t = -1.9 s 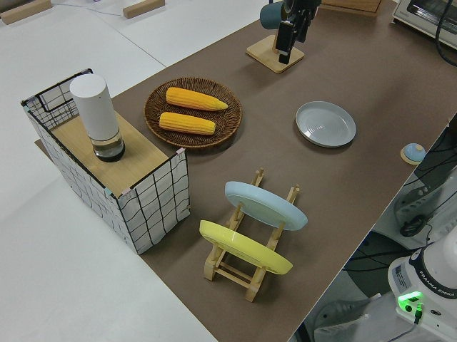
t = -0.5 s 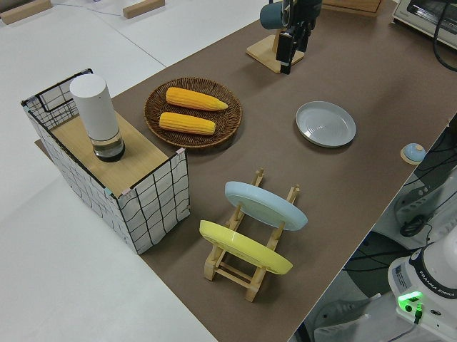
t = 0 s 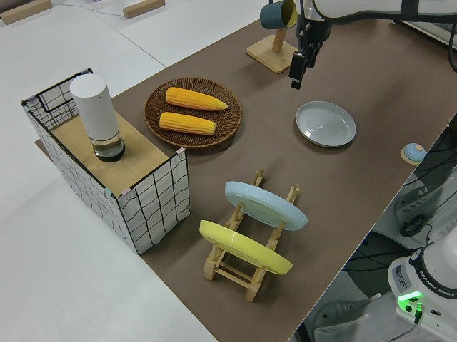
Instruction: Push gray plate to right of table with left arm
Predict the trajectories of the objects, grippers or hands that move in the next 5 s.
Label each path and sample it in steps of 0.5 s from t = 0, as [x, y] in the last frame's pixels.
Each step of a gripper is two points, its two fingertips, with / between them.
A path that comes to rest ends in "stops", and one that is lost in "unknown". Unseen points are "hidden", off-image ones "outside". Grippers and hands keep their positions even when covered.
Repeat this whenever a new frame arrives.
gray plate: [326, 124] [326, 124] [326, 124] [326, 124] [325, 123] [324, 122] [324, 121] [323, 120] [323, 119] [327, 112] [335, 101]
black robot gripper: [296, 88]/[311, 66] [300, 112]/[314, 90] [303, 137]/[317, 114] [306, 146]/[319, 123] [307, 147]/[319, 128] [309, 144]/[317, 131] [311, 141]/[315, 135] [311, 140]/[314, 135] [311, 139]/[314, 134] [319, 133]/[321, 128] [332, 123]/[333, 118]

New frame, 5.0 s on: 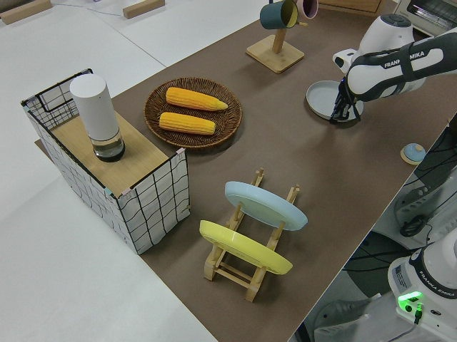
gray plate: [335, 101] [351, 91] [359, 86] [362, 85] [366, 83] stops
black robot gripper: [332, 123]/[333, 118] [351, 112]/[352, 107] [361, 107]/[361, 101] [366, 106]/[365, 97] [371, 105]/[369, 93] [373, 104]/[370, 86] [357, 93]/[355, 74] [333, 77]/[333, 58] [315, 68]/[319, 49] [300, 65]/[312, 47] [286, 63]/[305, 44]

